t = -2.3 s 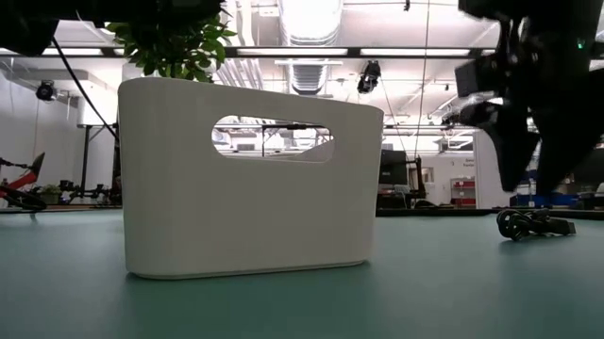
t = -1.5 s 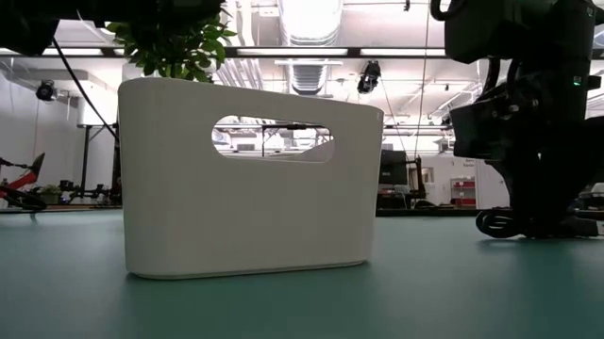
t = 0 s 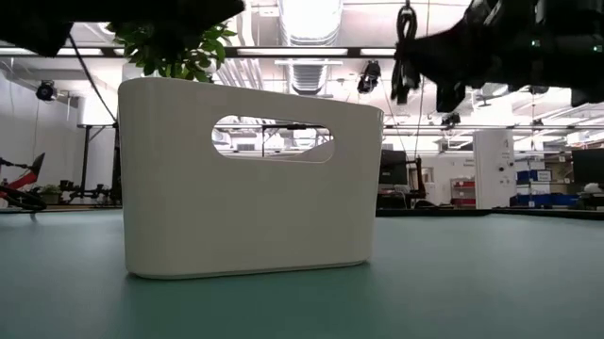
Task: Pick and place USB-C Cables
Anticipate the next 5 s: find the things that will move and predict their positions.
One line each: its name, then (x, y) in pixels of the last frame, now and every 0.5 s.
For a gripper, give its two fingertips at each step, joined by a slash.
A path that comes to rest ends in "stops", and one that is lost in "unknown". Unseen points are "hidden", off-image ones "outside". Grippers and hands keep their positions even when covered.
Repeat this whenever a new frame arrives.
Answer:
black coiled USB-C cable: (405, 55) (383, 40) (361, 26) (343, 16) (330, 11) (304, 5) (275, 9) (246, 12) (243, 46) (247, 69) (253, 98)
robot's left gripper: (245, 14)/(247, 1) (321, 7)/outside (328, 43)/(343, 20) (337, 40)/(351, 14) (342, 37)/(346, 31) (328, 43)/(330, 39) (230, 90)/(232, 87) (229, 73)/(225, 69) (227, 91)/(222, 92) (263, 92)/(256, 95) (267, 140)/(259, 144)
robot's right gripper: (394, 48)/(393, 50) (368, 29)/(367, 31) (360, 1)/(359, 4) outside outside/(321, 2) outside (398, 6)/(393, 21) (395, 11)/(394, 20) (396, 15)/(395, 25) (395, 22)/(394, 32) (395, 28)/(394, 38)

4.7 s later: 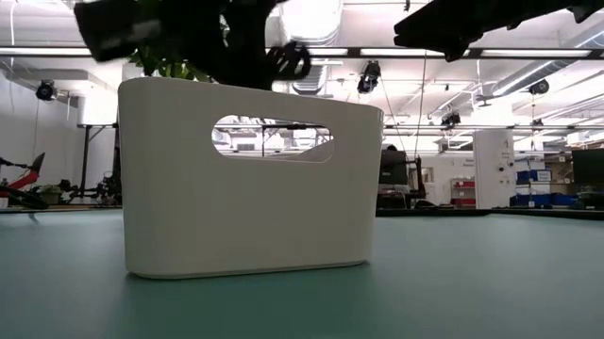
black coiled USB-C cable: (250, 74) (255, 114) (250, 135) (253, 139) (268, 150) (274, 167) stops
robot's left gripper: (262, 115)/(255, 119) (264, 152)/(255, 157) (261, 169)/(251, 175) (261, 169)/(251, 175) (268, 165)/(253, 175) (281, 154)/(257, 170) (294, 134)/(272, 151) (309, 89)/(294, 106) (328, 69)/(317, 85) (309, 31)/(310, 44) (262, 5)/(268, 11)
robot's right gripper: (395, 24)/(395, 34) (395, 28)/(394, 38) (395, 29)/(395, 39) (395, 29)/(395, 39) (396, 35)/(396, 45) (398, 44)/(397, 51) (402, 57)/(400, 63) (402, 60)/(400, 66) (403, 64)/(401, 69) (407, 60)/(402, 66) (395, 73)/(392, 83)

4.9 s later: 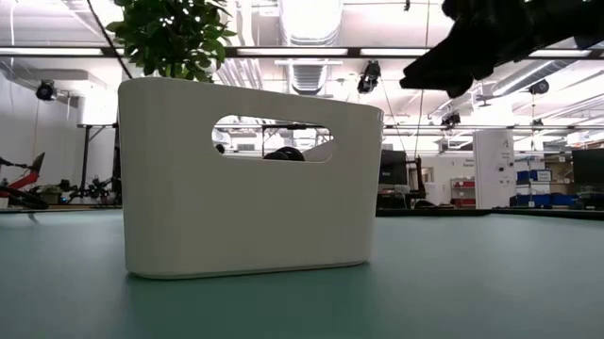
white coiled USB-C cable with red strap: hidden hidden hidden hidden hidden hidden hidden hidden hidden (327, 57) (343, 24)
robot's left gripper: outside/(277, 6) (225, 4)/(231, 5) (208, 8)/(214, 8) (209, 9)/(215, 10) (208, 8)/(215, 9) (208, 8)/(215, 9) (208, 8)/(215, 9) (208, 8)/(215, 9) (209, 9)/(215, 9) (211, 11)/(217, 12) outside
robot's right gripper: (402, 67)/(398, 77) (345, 61)/(346, 68) (312, 110)/(311, 113) (294, 173)/(293, 174) (286, 187)/(284, 187) (290, 195)/(288, 195) (288, 197)/(287, 196) (284, 231)/(283, 227) (296, 186)/(296, 186) (316, 73)/(316, 74) (330, 22)/(330, 24)

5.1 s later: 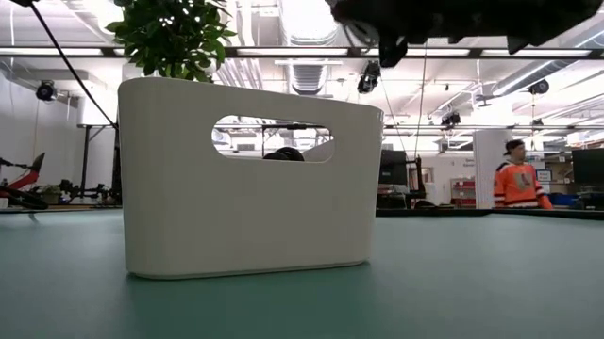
white coiled USB-C cable with red strap: (347, 15) hidden hidden (283, 0) (286, 10) (290, 23) (294, 36) (271, 50) (243, 75) (226, 120) (227, 137)
robot's left gripper: outside outside outside outside outside outside (317, 46)/(315, 47) (290, 70)/(285, 73) (258, 104)/(251, 108) (239, 130)/(231, 136) (249, 161)/(241, 167)
robot's right gripper: (334, 7)/(334, 9) outside outside outside outside outside outside (417, 17)/(413, 32) (406, 61)/(403, 70) (403, 65)/(401, 73) (404, 67)/(401, 75)

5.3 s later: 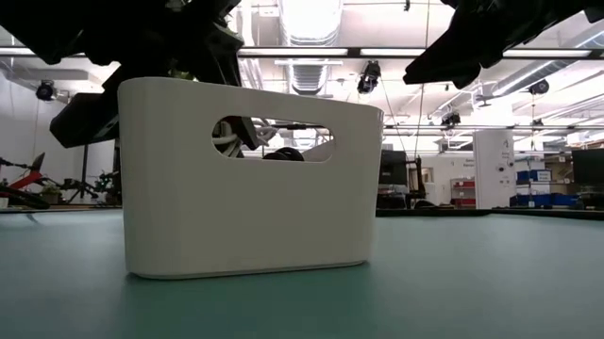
white coiled USB-C cable with red strap: (229, 142) (243, 148) (250, 150) (253, 151) (257, 152) (256, 154) (255, 156) hidden hidden hidden hidden
robot's left gripper: (248, 162)/(241, 168) (256, 157)/(238, 172) (279, 132)/(258, 152) (281, 53)/(271, 73) (289, 49)/(288, 35) (291, 124)/(292, 119) (276, 150)/(278, 147) (262, 130)/(262, 130) (219, 131)/(221, 128) (200, 109)/(203, 97) (229, 36)/(227, 34)
robot's right gripper: (403, 67)/(401, 74) (404, 67)/(401, 75) (404, 67)/(401, 75) (404, 68)/(402, 75) (403, 67)/(401, 74) (403, 67)/(401, 74) (405, 71)/(403, 79) (406, 73)/(403, 80) (403, 68)/(401, 76) (403, 67)/(400, 74) (373, 29)/(372, 32)

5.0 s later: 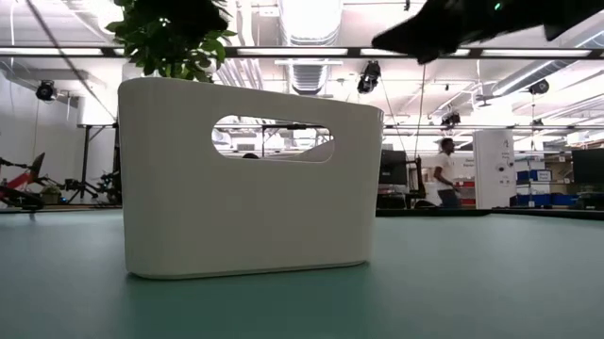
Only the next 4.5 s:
robot's left gripper: (228, 37)/(227, 36) (187, 80)/(187, 79) (153, 88)/(153, 87) (140, 83)/(139, 82) (146, 97)/(145, 97) (149, 99)/(148, 99) stops
robot's right gripper: (372, 34)/(371, 36) (374, 82)/(374, 82) (391, 79)/(391, 79) (430, 61)/(430, 61) (467, 22)/(467, 22) outside outside stops

